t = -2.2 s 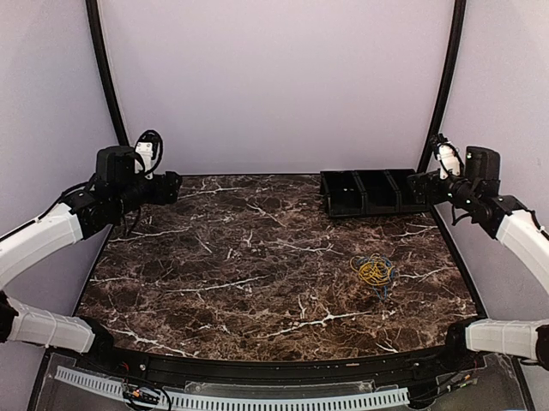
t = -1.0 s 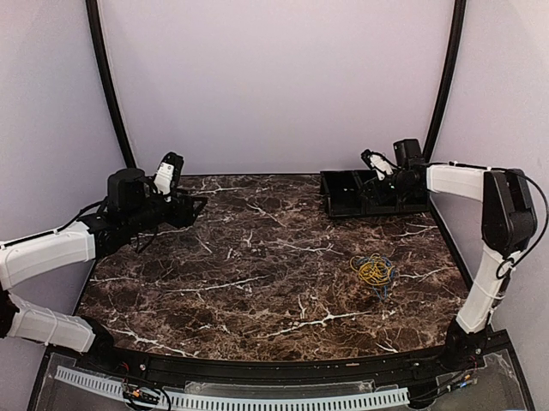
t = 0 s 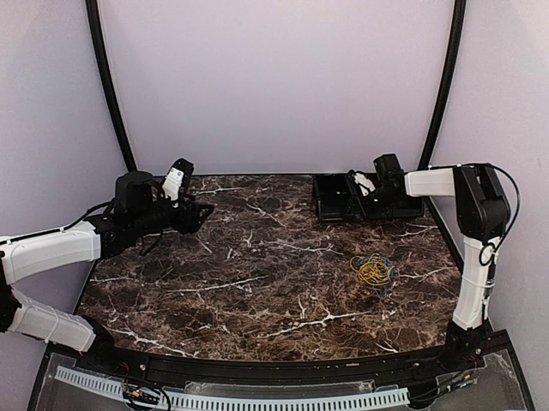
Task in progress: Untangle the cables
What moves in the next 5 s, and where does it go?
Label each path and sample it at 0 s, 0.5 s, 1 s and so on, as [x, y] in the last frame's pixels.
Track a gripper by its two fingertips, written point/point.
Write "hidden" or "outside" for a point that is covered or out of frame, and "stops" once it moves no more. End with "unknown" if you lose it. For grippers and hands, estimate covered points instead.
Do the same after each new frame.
black three-compartment bin: [367, 197] [338, 212] [314, 225] stops
yellow cable: [373, 271] [373, 271] [373, 271] [373, 271] [373, 271] [366, 279] [342, 302] [322, 314] stops
blue cable: [378, 274] [378, 274] [378, 274] [378, 274] [378, 274] [370, 280] [346, 299] [327, 308] stops
blue cable: [376, 268] [376, 268] [376, 268] [376, 268] [376, 268] [368, 275] [342, 294] [321, 302] [323, 303] stops
thin grey cable: [374, 271] [374, 271] [374, 271] [374, 271] [374, 271] [366, 278] [339, 297] [319, 306] [321, 306] stops
thin grey cable: [373, 274] [373, 274] [373, 274] [373, 274] [373, 274] [366, 281] [339, 303] [320, 314] stops
robot's left gripper: [196, 199]/[214, 209] [196, 199]/[214, 209] [196, 199]/[214, 209] [197, 200]/[214, 210] [229, 214]/[245, 226] [251, 252]/[267, 264] [248, 245]/[265, 256] [255, 260]/[271, 272] [287, 289]/[300, 302] [295, 289]/[309, 301] [299, 281]/[316, 293]
robot's right gripper: [342, 215]/[358, 208] [312, 234]/[325, 224] [289, 258]/[299, 243] [325, 232]/[335, 211] [381, 256]/[393, 235] [380, 278]/[387, 260] [351, 313]/[349, 297] [342, 299]/[335, 268] [340, 288]/[340, 267] [335, 286]/[337, 274] [333, 289]/[334, 285]

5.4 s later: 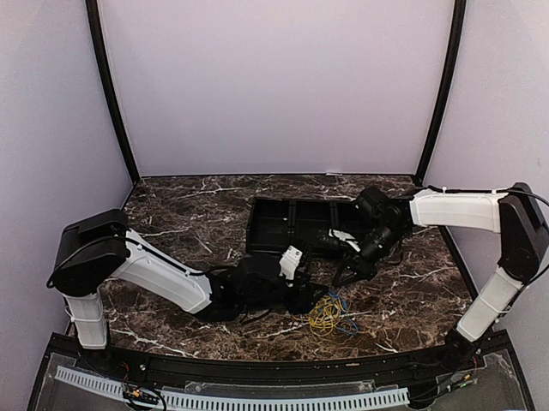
thin grey cable: [325, 302] [335, 269] [352, 214] [384, 159] [369, 174] [367, 179] [368, 188] [371, 180] [368, 200] [361, 219] [359, 223]
robot's left gripper: [310, 279]/[327, 290] [320, 285]/[330, 291] [321, 287]/[328, 291] [316, 291]/[325, 297] [310, 280]/[328, 293] [292, 270]/[310, 283] [278, 264]/[297, 276] [277, 264]/[295, 277] [276, 265]/[295, 277] [277, 269]/[295, 281] [277, 272]/[295, 284]
robot's right gripper: [335, 284]/[335, 284] [336, 243]/[336, 243] [356, 164]/[356, 163] [407, 95]/[407, 95] [389, 121]/[389, 121] [385, 139]/[385, 139] [388, 146]/[388, 146] [391, 139]/[391, 139] [384, 163]/[384, 162] [372, 183]/[373, 183] [360, 205]/[360, 205]

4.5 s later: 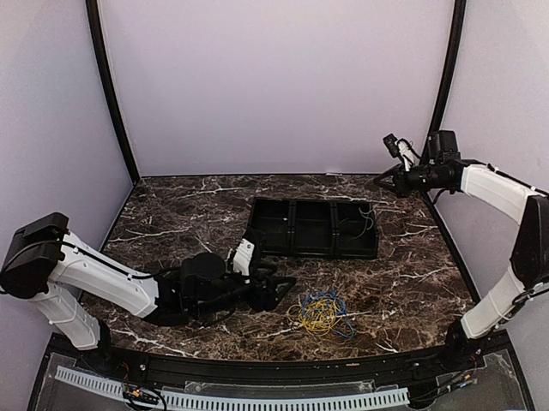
yellow cable: [318, 315] [318, 315] [318, 315] [318, 315] [318, 315] [318, 315] [318, 315] [320, 316] [319, 316] [311, 315] [305, 322]
blue cable: [329, 311] [329, 311] [329, 311] [329, 311] [329, 311] [329, 311] [329, 311] [329, 311] [329, 311] [323, 316] [319, 319]
blue cable: [323, 305] [323, 305] [323, 305] [323, 305] [323, 305] [323, 305] [323, 305] [323, 305] [322, 305] [311, 308] [307, 313]
thin grey cable: [361, 218] [359, 223] [357, 227] stops
thin grey cable: [315, 317] [315, 317] [315, 317] [315, 317] [315, 317] [315, 317] [315, 317] [315, 318] [313, 318] [303, 318] [290, 312]
robot's left gripper: [276, 269]/[295, 281] [277, 272]/[295, 284] [277, 272]/[295, 285] [269, 272]/[288, 285] [286, 292]/[298, 305] [295, 318]/[303, 332] [299, 320]/[306, 334] [300, 325]/[304, 334] [293, 324]/[294, 325] [283, 317]/[284, 318] [276, 302]/[276, 303]
robot's right gripper: [374, 182]/[374, 181] [360, 204]/[360, 204] [356, 225]/[360, 221] [369, 206]/[376, 196] [356, 275]/[356, 263] [346, 302]/[343, 287] [344, 307]/[341, 290] [343, 306]/[341, 289] [340, 310]/[336, 287] [313, 327]/[304, 299] [307, 326]/[302, 313]

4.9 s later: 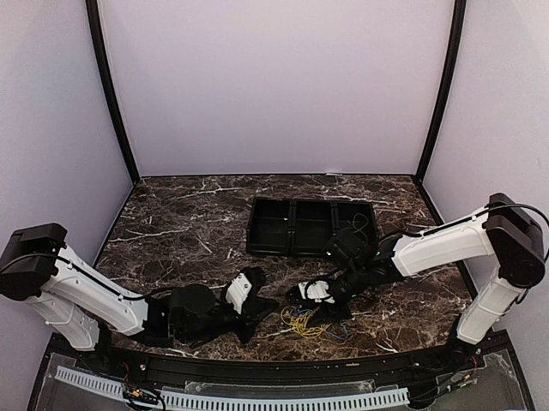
thin grey cable: [294, 316] [260, 285] [165, 188] [170, 207] [176, 227] [224, 237] [290, 220] [348, 194] [352, 203] [353, 214] [353, 224]
robot's left gripper: [277, 304]/[277, 304] [226, 251]/[227, 252] [150, 168]/[150, 168] [112, 122]/[112, 122] [159, 190]/[159, 190] [215, 194]/[216, 194] [288, 151]/[289, 151] [336, 135]/[337, 135] [349, 152]/[349, 152] [357, 191]/[358, 191] [353, 213]/[354, 213]
robot's right gripper: [307, 326]/[303, 312] [302, 322]/[300, 313] [303, 323]/[301, 316] [307, 325]/[303, 312] [316, 290]/[311, 263] [367, 229]/[375, 210] [406, 207]/[420, 198] [411, 208]/[426, 201] stops

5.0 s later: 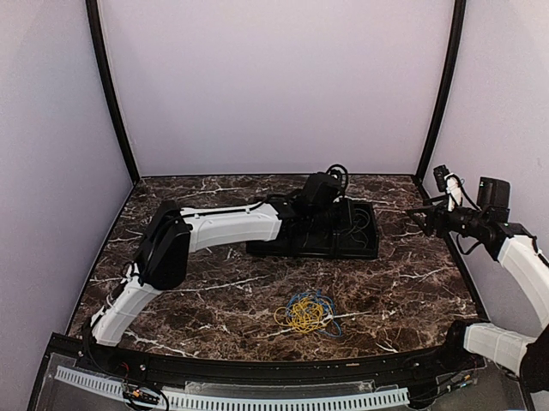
robot's left gripper: [353, 214]/[353, 214] [352, 223]/[358, 222] [342, 222]/[355, 221] [288, 222]/[302, 228] [257, 296]/[267, 309] [262, 287]/[273, 298] [261, 291]/[273, 300] [258, 287]/[271, 296] [258, 288]/[272, 296] [272, 295]/[288, 310] [312, 281]/[331, 298]
robot's right gripper: [409, 212]/[424, 203] [408, 213]/[423, 203] [407, 214]/[422, 204] [404, 222]/[415, 209] [361, 269]/[362, 254] [339, 296]/[337, 282] [329, 307]/[329, 295] [324, 307]/[323, 295] [322, 305]/[322, 298] [320, 298]/[320, 297] [319, 290]/[319, 289]

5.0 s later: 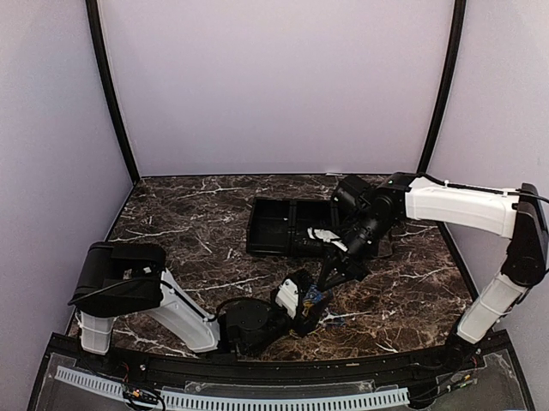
yellow cable: [309, 315] [314, 325] [315, 325] [314, 324] [312, 324] stops
blue cable: [317, 301] [305, 233] [326, 180] [326, 184] [315, 205] [316, 212] [318, 202] [319, 188] [317, 220] [316, 231] [313, 232]
robot's left gripper: [312, 280]/[330, 296] [321, 299]/[327, 305] [319, 302]/[325, 308] [328, 297]/[342, 313] [294, 289]/[312, 304] [261, 281]/[281, 293] [257, 281]/[277, 293] [257, 281]/[277, 293] [258, 281]/[278, 293] [261, 284]/[281, 296] [264, 285]/[286, 298]
robot's right gripper: [319, 290]/[319, 289] [320, 219]/[320, 219] [348, 140]/[347, 140] [341, 148]/[341, 148] [324, 182]/[324, 181] [321, 193]/[321, 193] [322, 177]/[322, 176] [327, 164]/[327, 163] [321, 199]/[321, 199] [315, 229]/[315, 228] [320, 218]/[325, 210]

